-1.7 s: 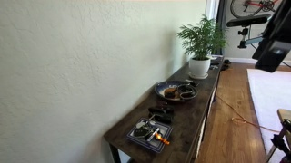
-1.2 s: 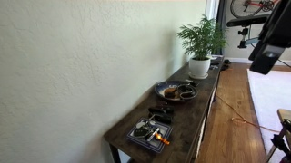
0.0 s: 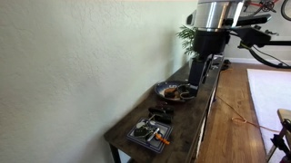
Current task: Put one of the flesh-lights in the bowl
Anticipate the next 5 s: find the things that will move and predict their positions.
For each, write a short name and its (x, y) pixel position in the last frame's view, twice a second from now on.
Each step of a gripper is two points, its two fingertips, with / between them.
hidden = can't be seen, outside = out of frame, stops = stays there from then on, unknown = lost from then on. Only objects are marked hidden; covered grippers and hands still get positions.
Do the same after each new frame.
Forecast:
gripper: (200, 82)/(192, 94) (194, 82)/(186, 93) (190, 88)/(182, 99) (181, 90)/(172, 101) (178, 92)/(169, 103) (178, 94)/(170, 105) (178, 99)/(170, 110) (177, 105)/(169, 115) (175, 110)/(166, 120) (171, 113)/(163, 122) (167, 116)/(162, 121)

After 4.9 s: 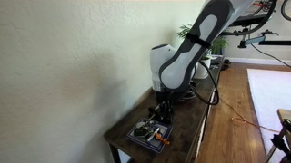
black flashlight: (161, 118) (161, 117) (161, 116) (165, 104) (169, 92) (172, 83) (169, 83) (167, 86) (167, 89) (167, 91) (167, 92)
gripper: (167, 116)/(162, 121) (166, 117)/(162, 122) (166, 115)/(162, 119) (167, 105)/(163, 109) (171, 90)/(166, 94) (177, 82)/(172, 85) (173, 83)/(169, 86) (170, 85)/(166, 88) (170, 90)/(166, 93) (170, 87)/(164, 92) (171, 81)/(163, 88)

